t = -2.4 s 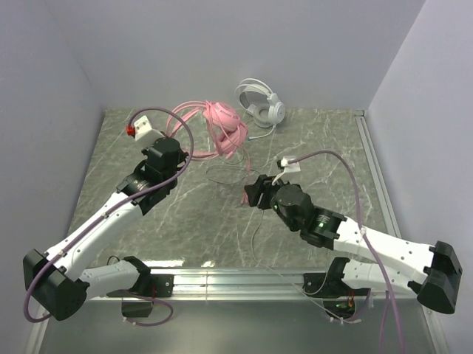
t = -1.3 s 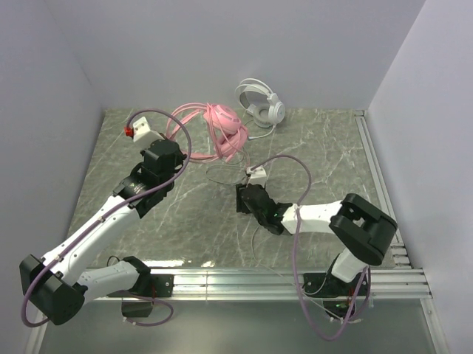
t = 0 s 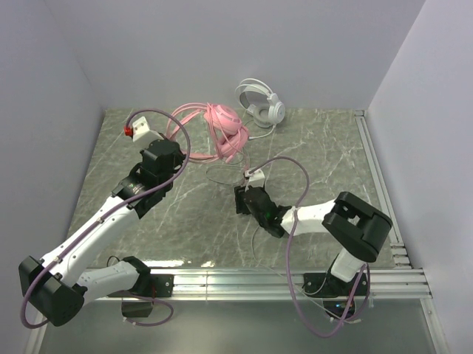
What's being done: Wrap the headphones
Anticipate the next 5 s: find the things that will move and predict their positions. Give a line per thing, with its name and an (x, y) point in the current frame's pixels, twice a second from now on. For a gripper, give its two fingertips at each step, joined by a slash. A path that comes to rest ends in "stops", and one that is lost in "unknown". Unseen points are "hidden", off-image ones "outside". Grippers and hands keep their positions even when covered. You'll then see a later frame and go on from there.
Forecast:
pink headphones: (215, 132) (215, 132) (215, 133) (215, 133) (215, 134) (215, 134) (215, 135) (214, 136) (213, 136) (210, 134) (205, 132)
right gripper: (236, 188)/(238, 212) (232, 185)/(233, 209) (229, 184)/(231, 207) (234, 192)/(234, 213) (235, 195)/(235, 215) (232, 188)/(232, 210) (230, 183)/(230, 204) (230, 177)/(231, 199) (235, 183)/(236, 205) (228, 171)/(228, 194) (224, 161)/(225, 183)

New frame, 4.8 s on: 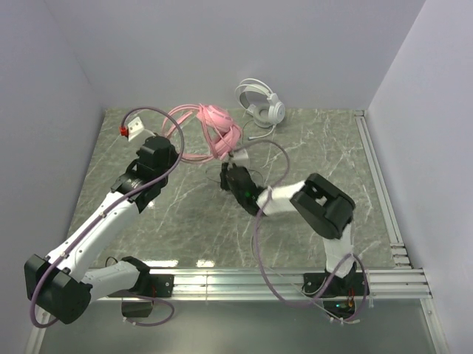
pink headphones: (208, 133) (205, 132) (208, 125) (208, 119) (207, 112) (206, 109) (209, 109) (213, 114) (227, 140) (235, 166) (229, 178)
left gripper: (179, 153)/(176, 158) (177, 152)/(174, 156) (179, 147)/(176, 151) (178, 141)/(175, 146) (175, 136)/(172, 141) (172, 131)/(170, 137) (175, 130)/(172, 137) (179, 134)/(176, 141) (193, 148)/(190, 154) (202, 162)/(198, 168) (199, 171)/(195, 176)
right gripper: (224, 164)/(222, 187) (236, 174)/(236, 196) (236, 182)/(242, 202) (231, 180)/(239, 200) (230, 177)/(240, 198) (227, 174)/(231, 183) (221, 179)/(222, 182) (222, 188)/(224, 191) (234, 194)/(236, 197) (243, 194)/(245, 197) (244, 190)/(246, 193)

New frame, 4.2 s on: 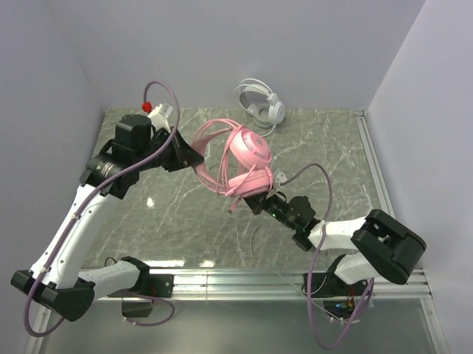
pink headphones: (238, 160) (232, 172) (227, 184) (221, 196) (220, 195) (221, 183) (213, 165) (196, 170) (190, 174) (188, 171) (188, 169)
left gripper: (204, 158)/(200, 164) (201, 167)/(197, 172) (197, 175)/(193, 180) (194, 184)/(190, 189) (196, 182)/(192, 186) (196, 172)/(191, 175) (185, 163)/(180, 164) (169, 167)/(165, 168) (166, 173)/(161, 173) (161, 170)/(156, 170) (163, 169)/(159, 169)
right gripper: (242, 195)/(244, 198) (243, 192)/(245, 195) (245, 188)/(246, 192) (247, 184)/(248, 188) (240, 173)/(241, 177) (233, 157)/(234, 160) (221, 141)/(222, 144) (208, 148)/(209, 151) (203, 151)/(205, 155) (201, 148)/(203, 152) (202, 147)/(203, 151)

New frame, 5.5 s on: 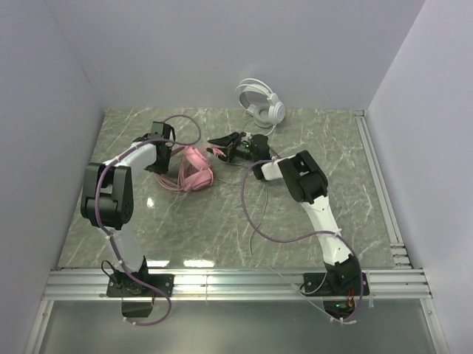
white headphones: (262, 105) (262, 105) (262, 105) (262, 105) (262, 105) (262, 105) (262, 105) (262, 105) (260, 105) (264, 110) (279, 140)
left gripper: (163, 173)/(152, 171) (163, 175)/(146, 171) (163, 173)/(145, 170) (163, 163)/(143, 163) (168, 145)/(149, 152) (210, 138)/(196, 144) (215, 144)/(201, 151) (218, 158)/(205, 164) (224, 164)/(210, 169) (226, 166)/(211, 171) (234, 173)/(219, 179)
right gripper: (208, 141)/(216, 156) (206, 130)/(208, 141) (186, 144)/(191, 153) (186, 142)/(191, 152) (226, 145)/(233, 153) (257, 131)/(269, 139) (265, 106)/(278, 109) (261, 107)/(272, 108) (259, 100)/(266, 102) (264, 96)/(268, 98) (281, 140)/(289, 146)

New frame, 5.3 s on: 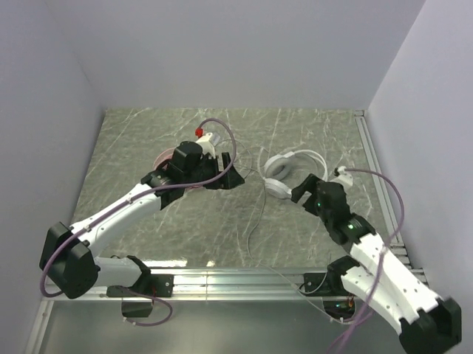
left gripper: (244, 181)/(229, 188) (246, 188)/(230, 195) (288, 182)/(279, 195) (306, 178)/(295, 192) (302, 175)/(282, 186) (297, 170)/(280, 181) (295, 170)/(279, 180) (286, 172)/(271, 182) (277, 175)/(264, 185) (274, 176)/(261, 185) (272, 176)/(258, 184)
right gripper: (292, 198)/(306, 209) (317, 185)/(330, 197) (334, 182)/(347, 198) (342, 180)/(355, 199) (340, 179)/(353, 198) (338, 179)/(351, 198) (338, 179)/(351, 197) (334, 174)/(347, 189) (331, 168)/(344, 181) (323, 171)/(336, 182) (318, 178)/(331, 186)

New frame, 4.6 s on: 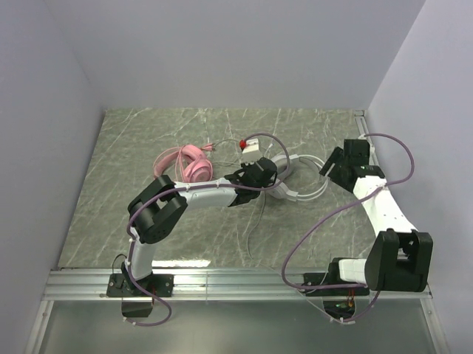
white headphones: (294, 176) (293, 176) (293, 176) (292, 177) (291, 179) (293, 167) (300, 162) (306, 154) (305, 155) (305, 157) (308, 153)
left gripper: (273, 176)/(260, 185) (272, 176)/(257, 183) (267, 171)/(250, 176) (265, 164)/(245, 168) (263, 157)/(239, 161) (251, 139)/(232, 142) (239, 155)/(224, 178) (226, 177)/(241, 195) (239, 157)/(256, 176) (258, 156)/(264, 172) (269, 179)/(269, 181)
right gripper: (320, 173)/(333, 183) (318, 179)/(330, 187) (316, 178)/(326, 184) (316, 183)/(323, 188) (316, 187)/(321, 191) (319, 180)/(322, 183) (327, 181)/(329, 184) (332, 179)/(334, 183) stops

